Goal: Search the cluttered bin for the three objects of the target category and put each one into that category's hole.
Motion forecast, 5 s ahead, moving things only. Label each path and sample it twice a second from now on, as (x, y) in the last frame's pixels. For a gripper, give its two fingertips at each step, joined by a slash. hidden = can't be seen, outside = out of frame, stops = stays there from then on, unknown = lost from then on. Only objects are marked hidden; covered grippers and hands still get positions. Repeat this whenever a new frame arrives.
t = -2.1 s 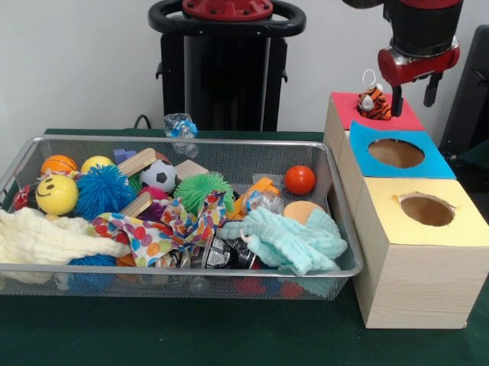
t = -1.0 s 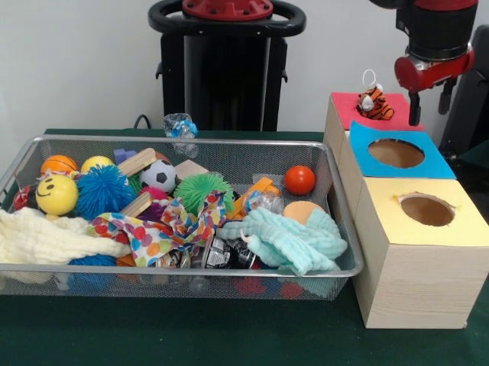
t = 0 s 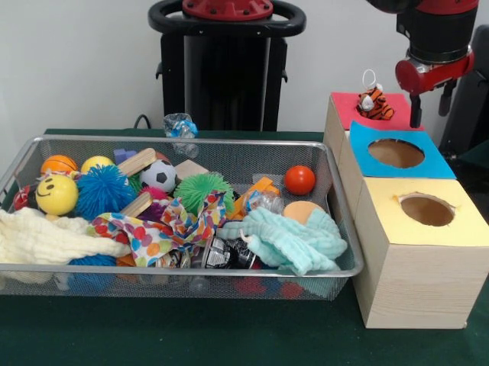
gripper: (438, 114)/(418, 124) (435, 114)/(415, 124) (432, 114)/(412, 124) (427, 113)/(407, 122) (405, 102)/(385, 111) (381, 90)/(361, 99) (379, 87)/(359, 95) (386, 85)/(368, 93) (390, 83)/(372, 92) stops

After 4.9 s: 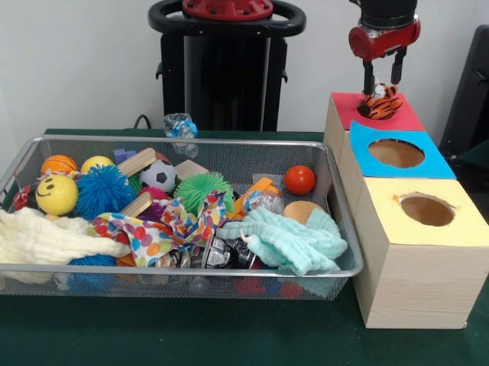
gripper: (390, 82)/(372, 91) (390, 82)/(372, 91) (385, 85)/(378, 88) (381, 87)/(381, 87) (381, 87)/(381, 87) (383, 87)/(383, 87) (382, 87)/(382, 87) (395, 73)/(395, 73) (403, 52)/(403, 52) (404, 53)/(404, 53) (407, 56)/(407, 56)

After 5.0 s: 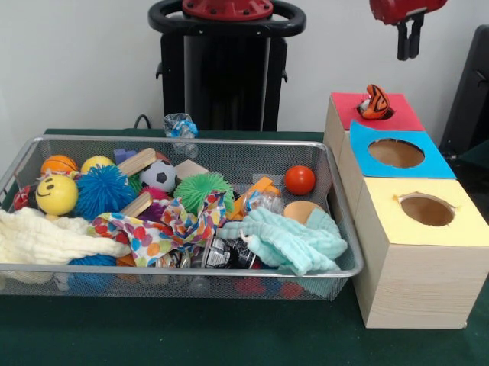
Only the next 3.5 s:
gripper: (406, 56)/(406, 56) (403, 66)/(403, 66) (399, 79)/(399, 79) (392, 89)/(392, 89) (389, 91)/(389, 91) (385, 94)/(385, 94) (383, 99)/(383, 99) unknown

